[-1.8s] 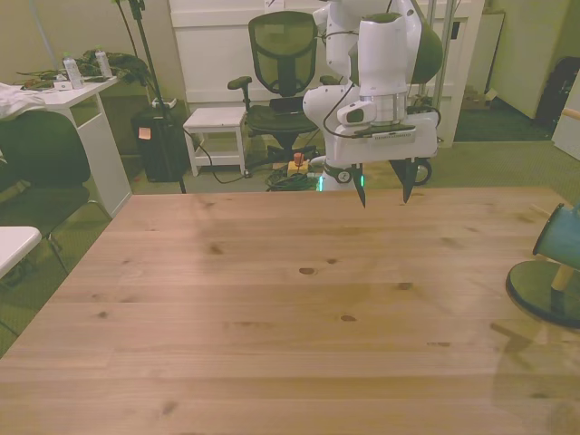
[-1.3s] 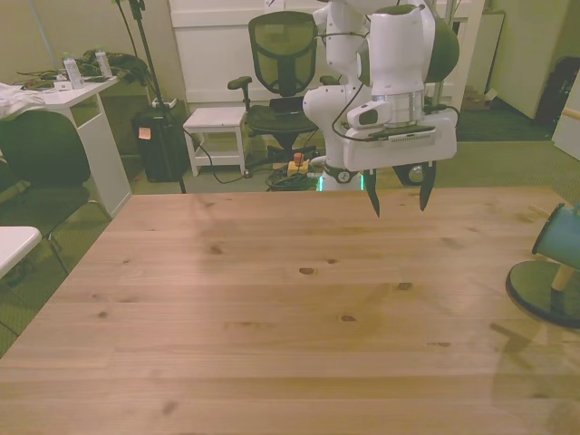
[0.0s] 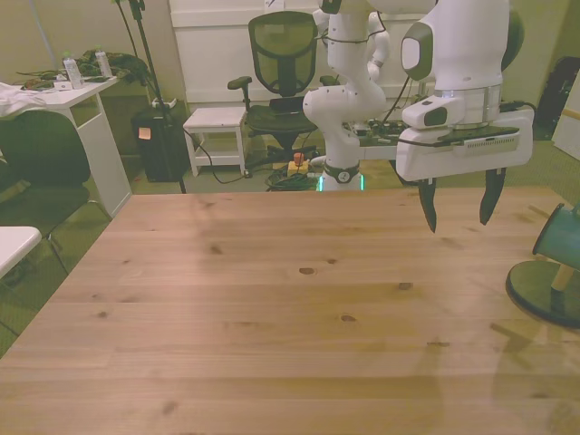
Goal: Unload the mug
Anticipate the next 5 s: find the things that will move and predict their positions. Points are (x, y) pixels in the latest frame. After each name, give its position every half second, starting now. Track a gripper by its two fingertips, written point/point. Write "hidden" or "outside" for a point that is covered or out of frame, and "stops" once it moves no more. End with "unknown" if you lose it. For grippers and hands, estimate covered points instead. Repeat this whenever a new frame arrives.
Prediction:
gripper: (435, 227)/(482, 220) (436, 226)/(482, 219) (450, 231)/(493, 220) (471, 241)/(505, 224) (488, 242)/(512, 225) (511, 241)/(530, 226) (543, 241)/(558, 224) (545, 254)/(559, 233) (563, 251)/(575, 227) (559, 253)/(571, 228) (557, 251)/(568, 230)

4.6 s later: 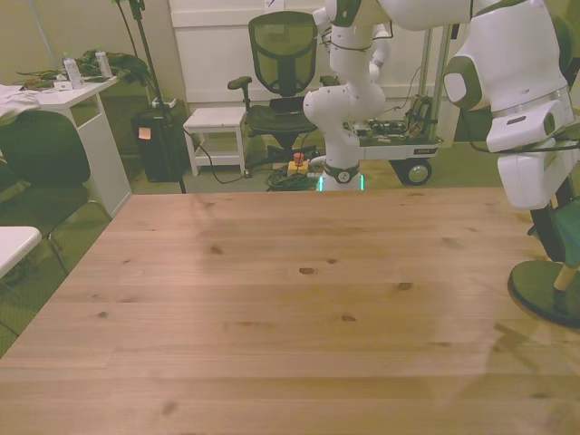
blue enamel mug: (564, 234) (563, 236) (564, 234) (565, 226) (565, 217) (560, 210) (549, 214) (539, 218) (513, 222) (481, 216) (464, 230)
gripper: (558, 253)/(570, 229) (558, 249)/(567, 231) (560, 243)/(564, 234) (562, 237)/(562, 237) (569, 221)/(569, 221) (562, 215)/(562, 215) (539, 224)/(539, 224) (521, 229)/(521, 229) (486, 231)/(486, 231) (454, 223)/(454, 223) (439, 235)/(439, 235)

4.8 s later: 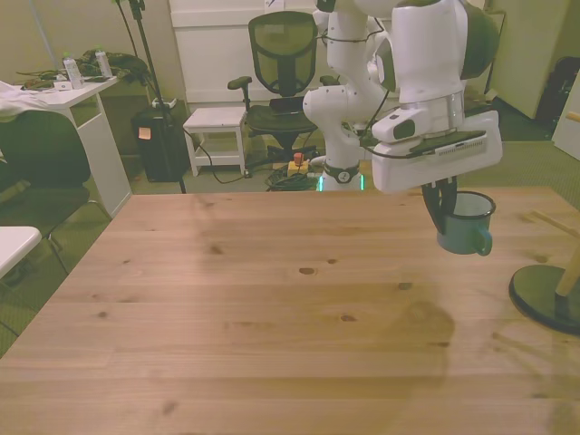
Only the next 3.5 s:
blue enamel mug: (466, 223) (461, 240) (464, 250) (464, 259) (465, 268) (465, 277) stops
gripper: (443, 229)/(443, 229) (438, 244)/(438, 244) (440, 254)/(440, 254) (442, 256)/(442, 256) (441, 256)/(441, 256) (434, 234)/(482, 225) (426, 217)/(467, 207) (418, 204)/(451, 192)

